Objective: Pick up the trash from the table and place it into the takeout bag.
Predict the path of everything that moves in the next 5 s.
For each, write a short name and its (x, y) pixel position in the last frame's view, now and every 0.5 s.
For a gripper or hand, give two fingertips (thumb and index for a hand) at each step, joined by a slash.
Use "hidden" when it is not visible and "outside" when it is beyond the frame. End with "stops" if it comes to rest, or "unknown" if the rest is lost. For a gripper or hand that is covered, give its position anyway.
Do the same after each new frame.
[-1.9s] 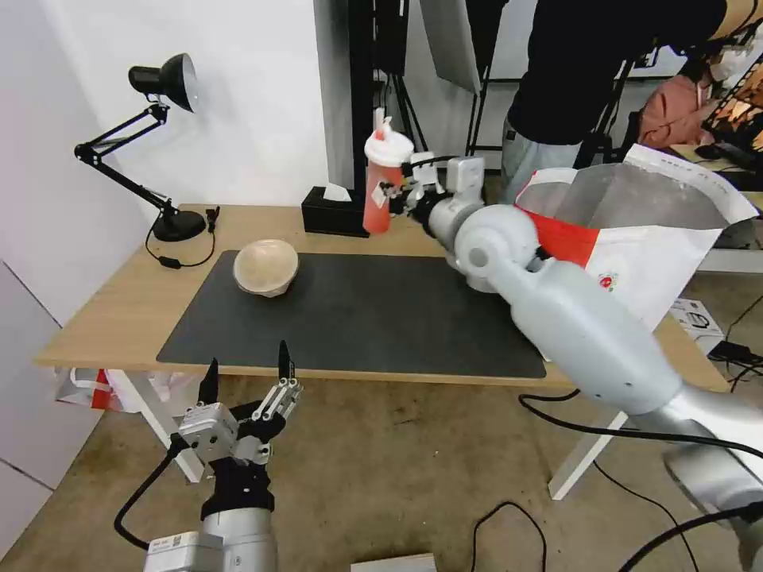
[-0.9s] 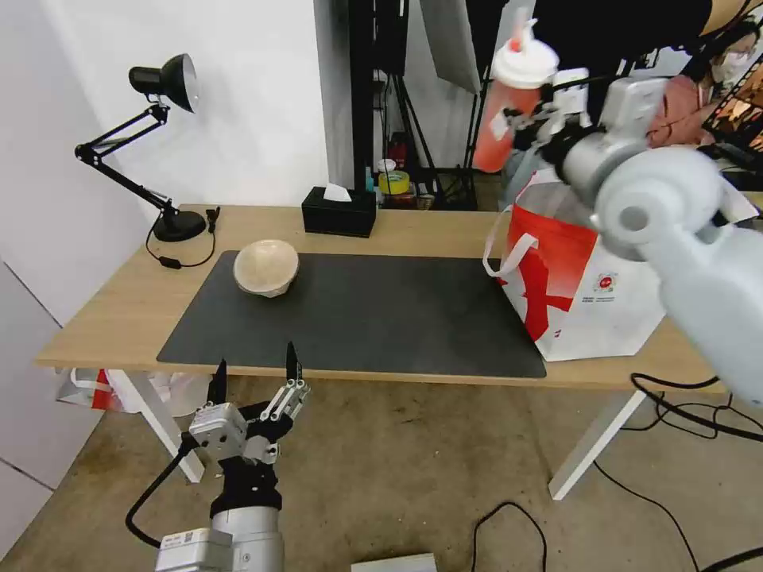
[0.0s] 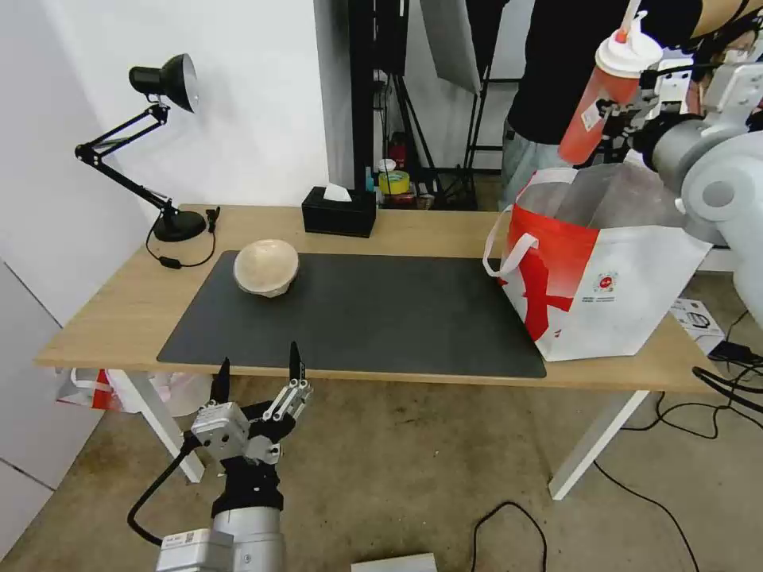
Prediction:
red drink cup with white lid and straw: (607, 95) (621, 109) (613, 144) (598, 176) hidden hidden hidden hidden hidden hidden hidden
human hand: outside outside outside outside outside outside outside outside (739, 0)/(756, 2) (730, 4)/(746, 13) (721, 8)/(736, 24)
robot's right gripper: (605, 103)/(603, 103) (621, 111)/(618, 111) (611, 156)/(609, 157) (595, 182)/(593, 182) (597, 191)/(582, 192) (609, 184)/(562, 189) (617, 173)/(557, 178) (596, 143)/(533, 141) (579, 203)/(503, 204) (576, 280)/(499, 284) (583, 314)/(503, 316)

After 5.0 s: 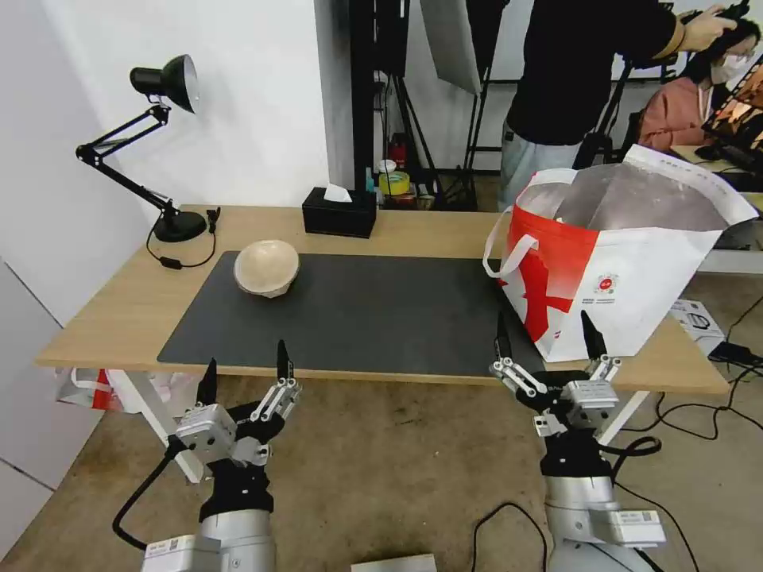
human hand: (721, 8)/(736, 24) (717, 16)/(727, 35) (717, 20)/(724, 41) (715, 22)/(722, 45) (714, 23)/(721, 46) (713, 24)/(720, 47) (712, 24)/(721, 45) stops
robot's left gripper: (213, 367)/(283, 344) (216, 366)/(285, 345) (218, 366)/(287, 345) (219, 366)/(288, 344) (219, 366)/(288, 345) (217, 365)/(286, 344) (237, 403)/(292, 376) (210, 393)/(248, 354) (178, 336)/(207, 291) (205, 315)/(217, 264) (221, 296)/(233, 245)
robot's right gripper: (583, 314)/(503, 316) (570, 350)/(494, 351) (560, 373)/(489, 373) (560, 386)/(489, 385) stops

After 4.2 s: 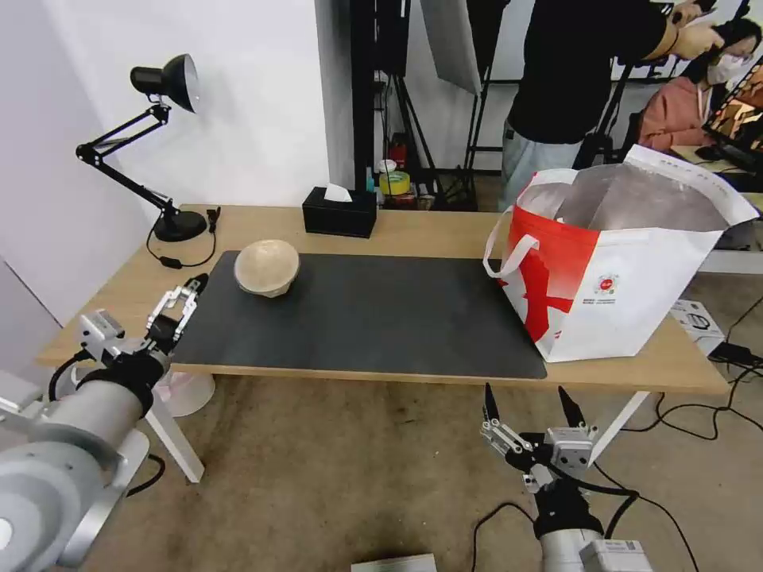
robot's left gripper: (184, 324)/(205, 275) (215, 302)/(224, 250) (217, 295)/(231, 246) (186, 303)/(202, 252) (175, 297)/(193, 246) (167, 308)/(186, 258) (175, 304)/(194, 256) (199, 302)/(218, 257) (215, 304)/(235, 261) (226, 298)/(247, 257) (227, 294)/(248, 254)

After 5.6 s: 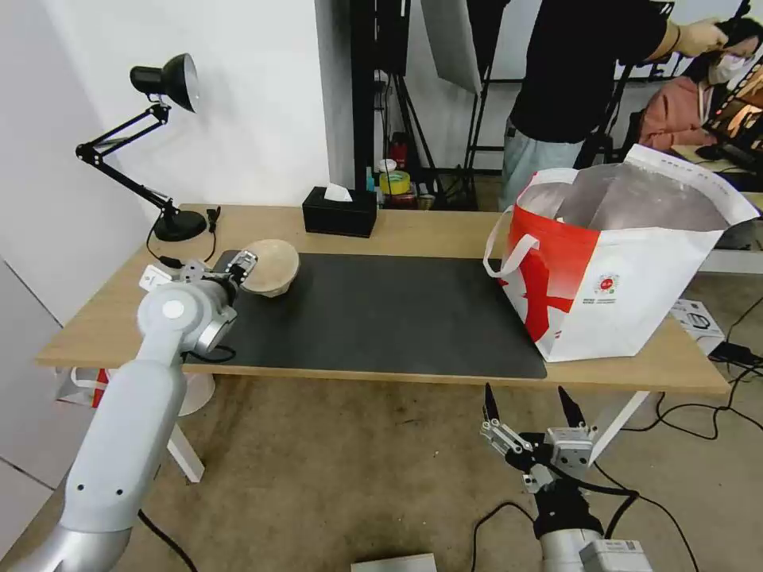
beige paper bowl: (267, 268) (267, 268) (267, 268) (272, 265) (278, 261) (278, 257) (281, 230) (329, 146) (387, 49) (488, 6) (570, 31)
human hand: (719, 20)/(727, 40) (719, 20)/(728, 41) (720, 19)/(729, 42) (721, 19)/(730, 42) (721, 18)/(731, 43) (722, 17)/(732, 42) (726, 15)/(729, 37) (725, 14)/(728, 35) (721, 13)/(728, 33) (715, 10)/(725, 30) (712, 5)/(722, 23)
robot's left gripper: (234, 296)/(256, 256) (243, 293)/(265, 255) (246, 293)/(268, 255) (250, 286)/(267, 257) (261, 275)/(265, 267) (260, 270)/(260, 270) (263, 246)/(263, 246) (273, 142)/(273, 142) (368, 49)/(369, 49) (457, 13)/(457, 13) (538, 46)/(538, 46)

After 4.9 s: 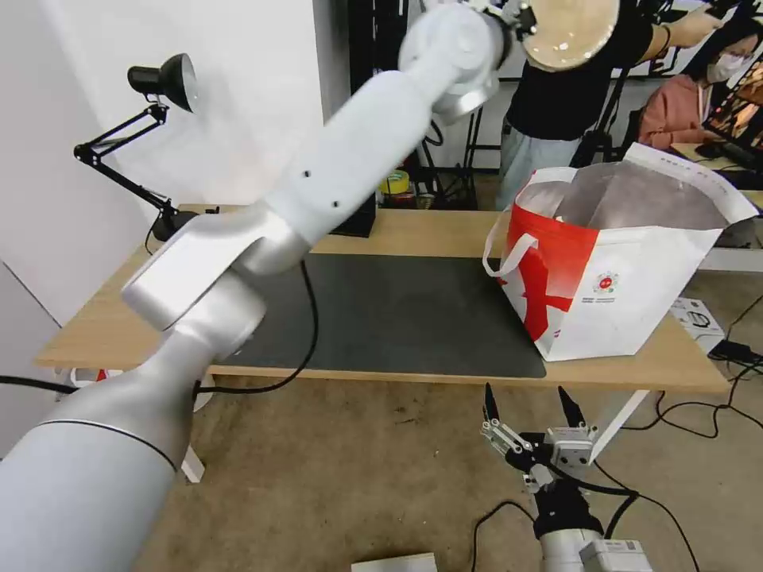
beige paper bowl: (568, 17) (579, 89) (564, 110) (565, 124) (594, 122) (607, 146) (603, 167) (595, 179) (594, 187) (571, 218) hidden
robot's left gripper: (530, 33)/(530, 33) (536, 107)/(537, 107) (520, 120)/(520, 120) (526, 136)/(526, 136) (549, 132)/(550, 132) (560, 157)/(560, 156) (557, 177)/(557, 177) (551, 189)/(551, 189) (550, 196)/(550, 195) (543, 190)/(555, 186) (528, 177)/(567, 163)

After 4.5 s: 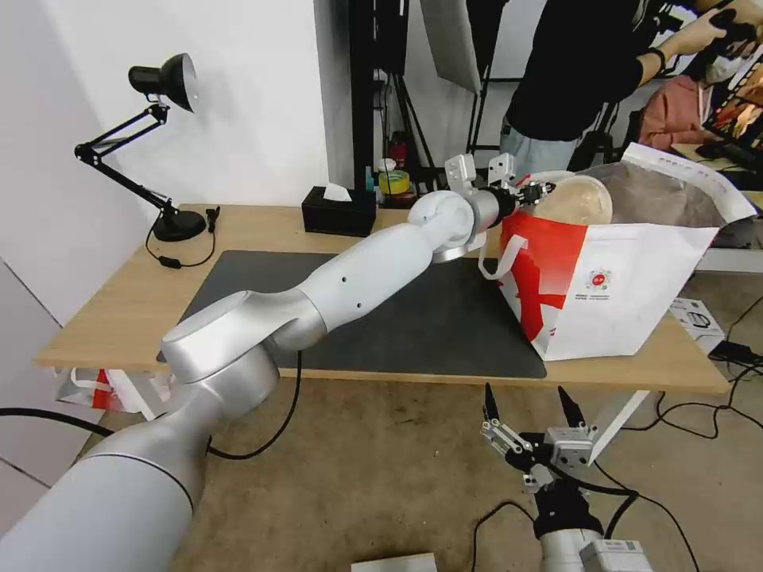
robot's left gripper: (543, 190)/(555, 186) (528, 177)/(567, 163) (523, 161)/(575, 142) (530, 100)/(590, 71) (432, 49)/(486, 15) (307, 66)/(357, 42) (249, 123)/(306, 115) (273, 174)/(335, 174) (293, 275)/(356, 285) (280, 305)/(351, 311) (287, 327)/(358, 335)

